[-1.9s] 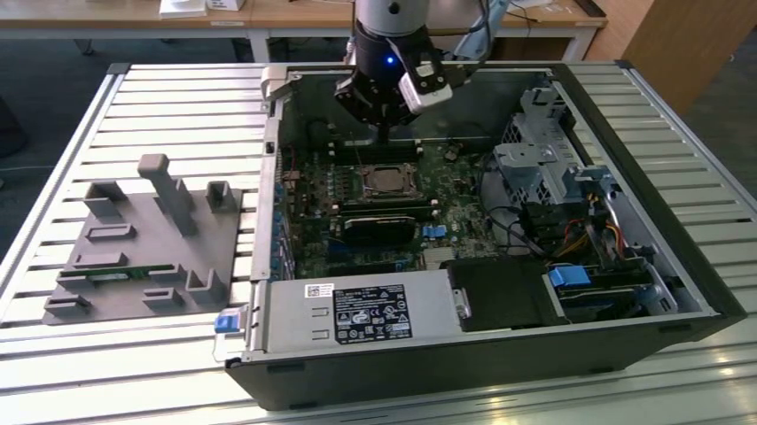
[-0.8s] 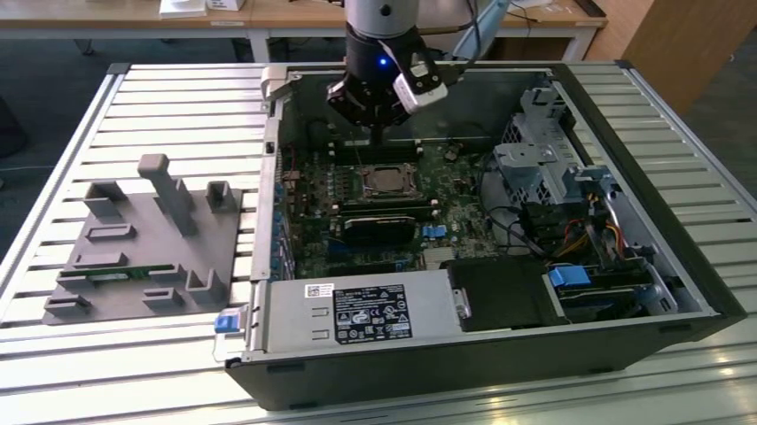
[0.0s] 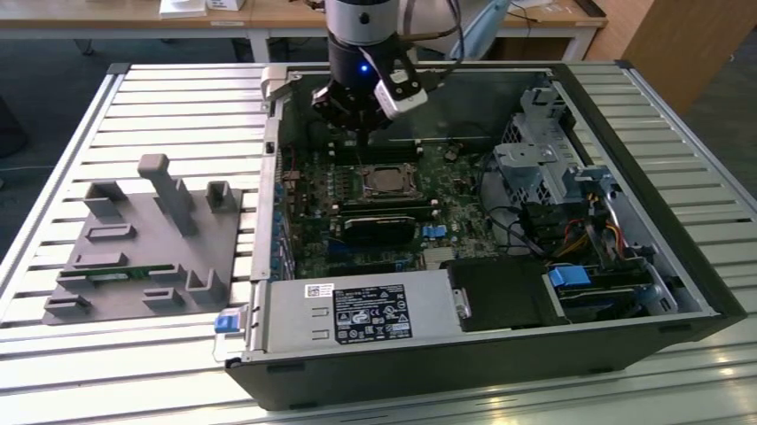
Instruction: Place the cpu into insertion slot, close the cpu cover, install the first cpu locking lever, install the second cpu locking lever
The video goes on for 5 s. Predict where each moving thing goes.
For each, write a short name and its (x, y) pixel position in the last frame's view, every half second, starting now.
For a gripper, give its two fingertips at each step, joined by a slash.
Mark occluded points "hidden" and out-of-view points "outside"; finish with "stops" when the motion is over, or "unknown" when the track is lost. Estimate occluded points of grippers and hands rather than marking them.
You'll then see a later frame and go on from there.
thin metal cpu locking lever: (358, 152) (358, 152) (358, 152) (358, 152) (358, 152) (358, 152) (363, 153) (370, 153) (376, 153) stops
gripper: (365, 155)/(365, 155) (357, 157)/(357, 157) (350, 157)/(350, 157) (346, 156)/(346, 156) (345, 153)/(344, 153) (345, 150)/(344, 150) (351, 150)/(351, 150) (365, 149)/(365, 149) (379, 150)/(378, 150) stops

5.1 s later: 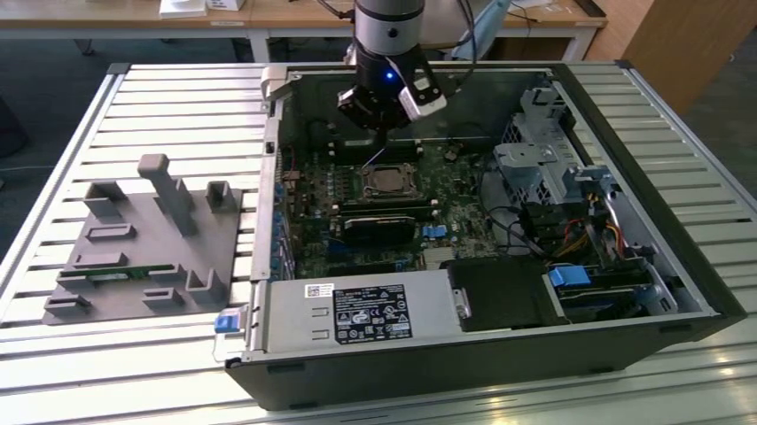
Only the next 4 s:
gripper: (381, 151)/(380, 151) (381, 152)/(381, 152) (382, 152)/(382, 152) (386, 152)/(385, 152) (389, 154)/(388, 154) (390, 157)/(390, 157) (393, 159)/(392, 159) stops

